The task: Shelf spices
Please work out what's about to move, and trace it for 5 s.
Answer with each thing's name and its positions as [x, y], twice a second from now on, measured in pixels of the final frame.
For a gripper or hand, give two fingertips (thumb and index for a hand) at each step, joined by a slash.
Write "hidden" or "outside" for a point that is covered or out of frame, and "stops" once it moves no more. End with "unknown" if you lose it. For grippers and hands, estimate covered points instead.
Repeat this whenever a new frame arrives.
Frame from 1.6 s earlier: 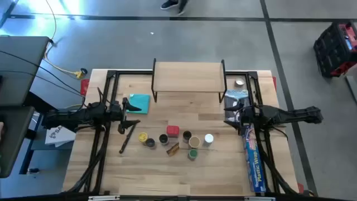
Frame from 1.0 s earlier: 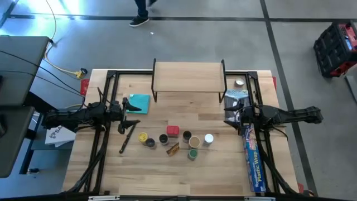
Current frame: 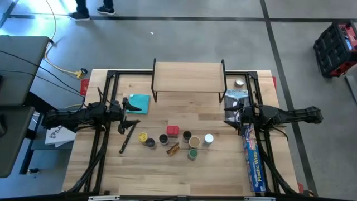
white-capped spice jar: [208, 140] [208, 140] [208, 140] [208, 140] [208, 140] [208, 140] hidden hidden hidden hidden [211, 72]
robot's left gripper: [142, 110]/[141, 121] [141, 109]/[140, 120] [138, 105]/[136, 116] stops
robot's right gripper: [223, 121]/[223, 110] [223, 121]/[223, 110] [239, 109]/[236, 98] [232, 119]/[228, 107] [203, 112]/[205, 103] [206, 139]/[208, 127] [208, 143]/[211, 132] [206, 143]/[210, 133] [208, 140]/[210, 133] [207, 95]/[209, 87] [212, 73]/[214, 66]

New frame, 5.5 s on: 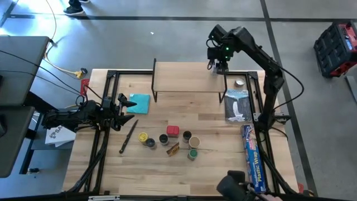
robot's left gripper: [137, 104]/[135, 115] [137, 104]/[135, 115] [137, 104]/[135, 115] [137, 104]/[135, 115] [138, 105]/[134, 114] [136, 99]/[134, 108] [141, 100]/[140, 108] [143, 102]/[143, 110] stops
robot's right gripper: [218, 68]/[218, 62] [218, 66]/[219, 58] [222, 63]/[223, 54] [215, 75]/[217, 65] [202, 115]/[202, 103] [188, 141]/[189, 131] [185, 136]/[187, 127] [185, 137]/[188, 128] [185, 136]/[188, 127] [188, 133]/[190, 124] [187, 134]/[189, 127]

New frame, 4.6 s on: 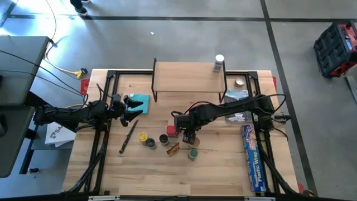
robot's right gripper: [188, 133]/[191, 124] [187, 134]/[189, 127] [188, 130]/[190, 123] [188, 129]/[189, 120] [188, 128]/[189, 119] [189, 126]/[190, 120] [190, 127]/[190, 123] [190, 130]/[191, 120] [188, 130]/[189, 121] [189, 129]/[189, 122] [189, 116]/[191, 108]

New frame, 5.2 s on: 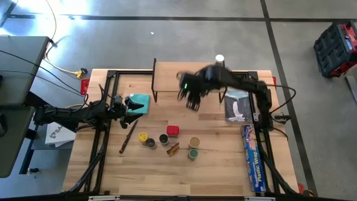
robot's right gripper: [192, 98]/[195, 91] [203, 69]/[208, 64] [203, 68]/[208, 63] [204, 66]/[208, 61] [204, 65]/[210, 59] [204, 60]/[210, 53] [192, 82]/[194, 72] [181, 126]/[180, 116] [192, 150]/[190, 140] [196, 160]/[192, 150] [197, 162]/[188, 152]

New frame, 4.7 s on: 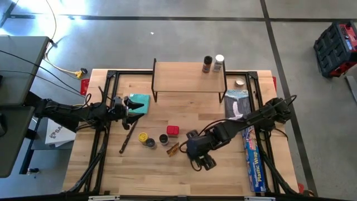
human hand: outside outside outside outside outside outside [213, 200]/[219, 195] [213, 200]/[219, 191] [214, 200]/[219, 188] [215, 198]/[219, 183] [216, 199]/[220, 186]
robot's right gripper: [196, 162]/[190, 151] [197, 161]/[187, 152] [197, 160]/[188, 153] [196, 159]/[189, 154] [182, 139]/[178, 131] [189, 77]/[190, 70] [192, 73]/[194, 66] [193, 71]/[195, 64] [194, 72]/[195, 64] [195, 69]/[196, 59] [195, 66]/[196, 55]

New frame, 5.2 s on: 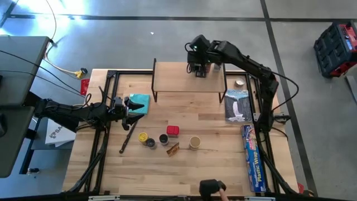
yellow-capped spice jar: [143, 138] [143, 138] [143, 138] [143, 138] [143, 138] [145, 133] [144, 129] [144, 125] [144, 125] [149, 123] [160, 99]
robot's left gripper: [145, 106]/[145, 115] [145, 110]/[146, 120] [140, 127]/[142, 137] [135, 137]/[140, 147] [137, 135]/[143, 144] [140, 130]/[146, 138] [136, 122]/[143, 129] [139, 118]/[145, 127] [142, 118]/[147, 126] [147, 118]/[151, 126] [161, 91]/[164, 100]
robot's right gripper: [195, 66]/[196, 55] [198, 87]/[200, 75] [192, 126]/[194, 114] [192, 123]/[196, 112] stops

